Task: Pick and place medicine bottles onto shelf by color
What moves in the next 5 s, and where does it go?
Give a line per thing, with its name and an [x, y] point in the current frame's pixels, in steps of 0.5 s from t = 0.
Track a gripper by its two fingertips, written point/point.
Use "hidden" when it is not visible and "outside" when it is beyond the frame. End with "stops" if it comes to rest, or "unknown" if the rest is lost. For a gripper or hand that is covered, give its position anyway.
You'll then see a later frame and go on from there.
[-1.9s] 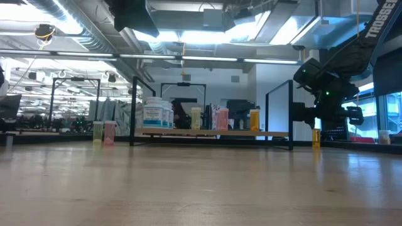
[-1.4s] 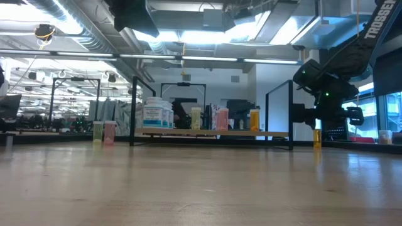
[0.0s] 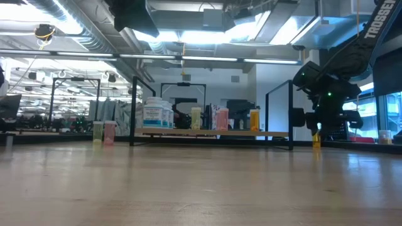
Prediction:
robot's right gripper: [311, 132]/[317, 132] [316, 132]/[321, 132] [313, 107]/[313, 107] [316, 108]/[316, 108] [310, 105]/[310, 105] [287, 80]/[287, 80] [297, 90]/[297, 90] [301, 98]/[301, 98] [302, 94]/[302, 94] [306, 96]/[310, 96] [303, 111]/[312, 111]

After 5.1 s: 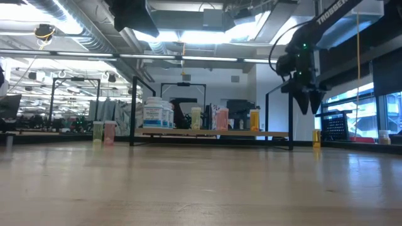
robot's right gripper: [303, 112]/[313, 111] [305, 116]/[313, 115] [305, 116]/[313, 115] [305, 116]/[313, 115] [305, 116]/[313, 115] [303, 116]/[311, 115] [304, 125]/[311, 124] [305, 126]/[311, 125] [310, 129]/[315, 128] stops

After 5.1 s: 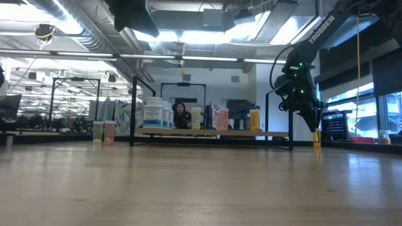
orange pill bottle: [317, 139] [317, 139] [317, 139] [314, 122] [312, 106] [310, 90] [297, 72] [281, 63] [270, 77] [262, 102] [263, 113]
robot's right gripper: [312, 130]/[315, 129] [312, 130]/[314, 129] [312, 130]/[314, 129] [309, 124]/[312, 124] [306, 114]/[309, 114] [306, 83]/[309, 82] [299, 62]/[300, 62] [282, 47]/[282, 48] [272, 63]/[270, 64] [261, 90]/[258, 90] [262, 101]/[260, 101]

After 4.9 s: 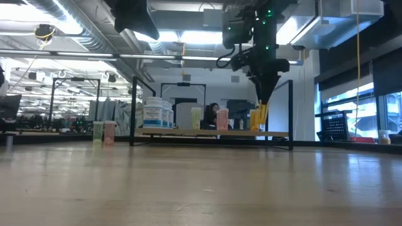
robot's right gripper: [262, 101]/[259, 101] [260, 101]/[258, 101] [258, 102]/[256, 102] [259, 102]/[258, 103] [262, 108]/[260, 109] [258, 109]/[256, 109] [257, 110]/[255, 110] [255, 105]/[253, 106] [245, 84]/[244, 86] [245, 50]/[243, 53] [242, 45]/[238, 49]

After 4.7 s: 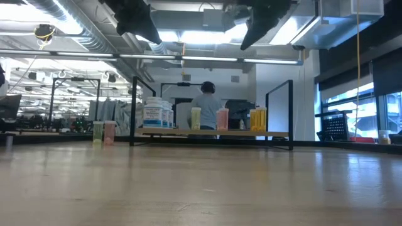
robot's left gripper: [162, 41]/[162, 41] [145, 48]/[145, 48] [94, 69]/[94, 69] [100, 76]/[100, 76] [107, 76]/[107, 76] [109, 78]/[109, 77] [108, 91]/[107, 89] [114, 104]/[109, 104] [115, 112]/[112, 113] [114, 122]/[111, 124] [114, 125]/[112, 126]
robot's right gripper: [242, 43]/[240, 46] [238, 45]/[235, 48] [232, 38]/[229, 42] stops

